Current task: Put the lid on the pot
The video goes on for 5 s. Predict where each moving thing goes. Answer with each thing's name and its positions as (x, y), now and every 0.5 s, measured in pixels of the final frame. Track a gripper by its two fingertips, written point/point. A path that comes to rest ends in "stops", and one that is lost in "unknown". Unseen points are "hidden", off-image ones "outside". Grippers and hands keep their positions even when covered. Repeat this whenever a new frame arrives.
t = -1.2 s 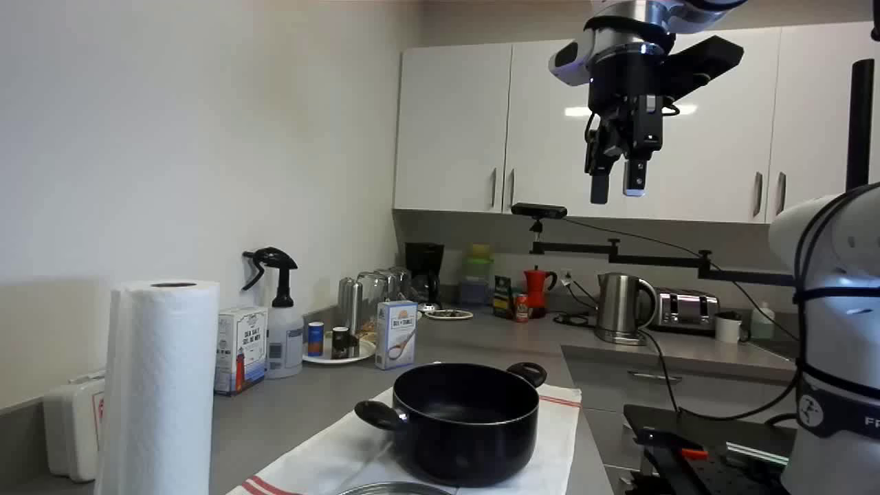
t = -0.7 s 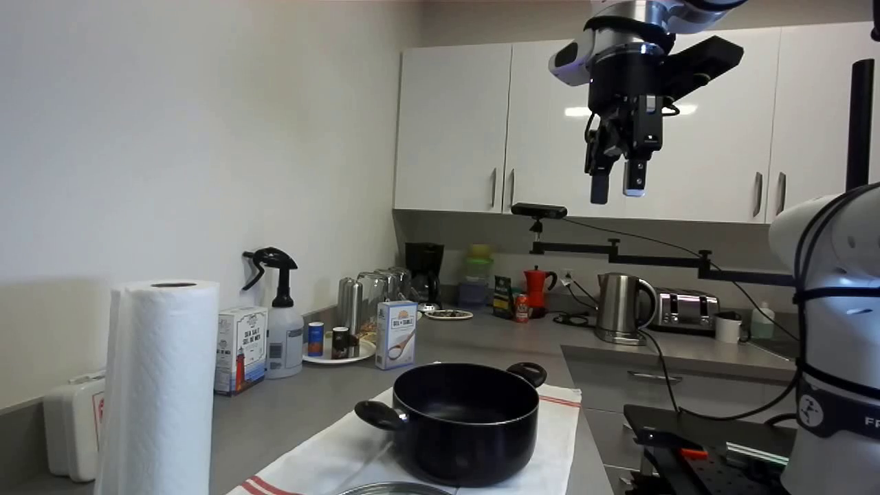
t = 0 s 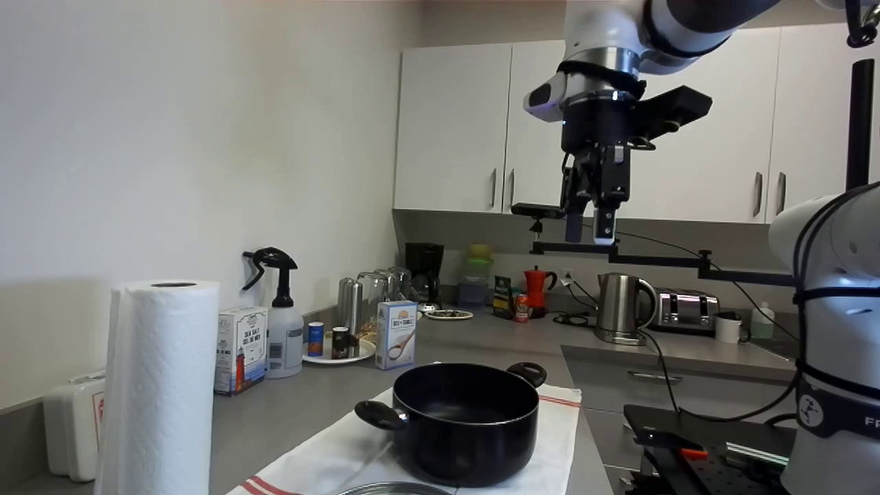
glass lid with black knob: (393, 494) (393, 494) (393, 494) (393, 494) (393, 494) (393, 494) (393, 494) (393, 494) (393, 494) (409, 492) (435, 480)
gripper: (570, 242)/(597, 245) (538, 306)/(566, 325) (497, 368)/(522, 400) (453, 415)/(469, 456) (423, 456)/outside (408, 491)/outside outside outside outside (415, 490)/outside (447, 443)/(464, 471)

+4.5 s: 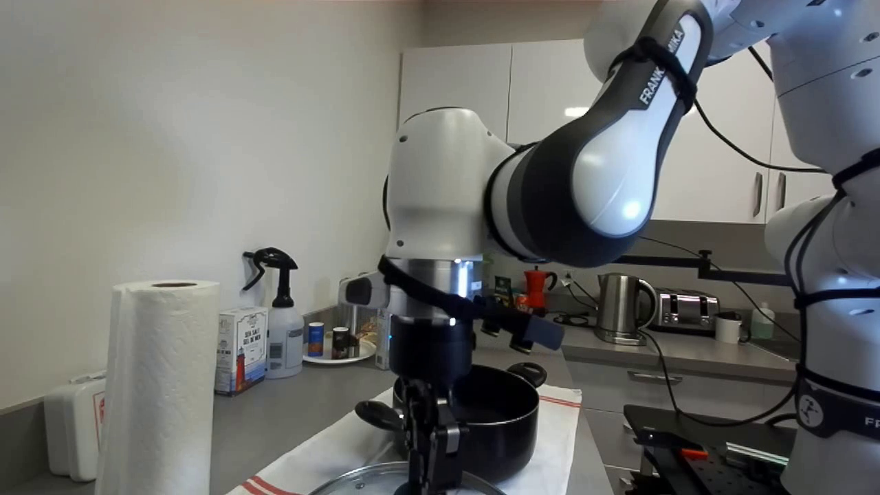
glass lid with black knob: (410, 492) (437, 479) (447, 440) (456, 399) (465, 375) (468, 371) (465, 376) (463, 382) stops
gripper: (418, 488)/outside (448, 439)/(465, 467) (459, 384)/(472, 403) (462, 349)/(464, 361) (475, 339)/(472, 348) (476, 338)/(470, 347) (473, 344)/(465, 352) (470, 352)/(463, 361) stops

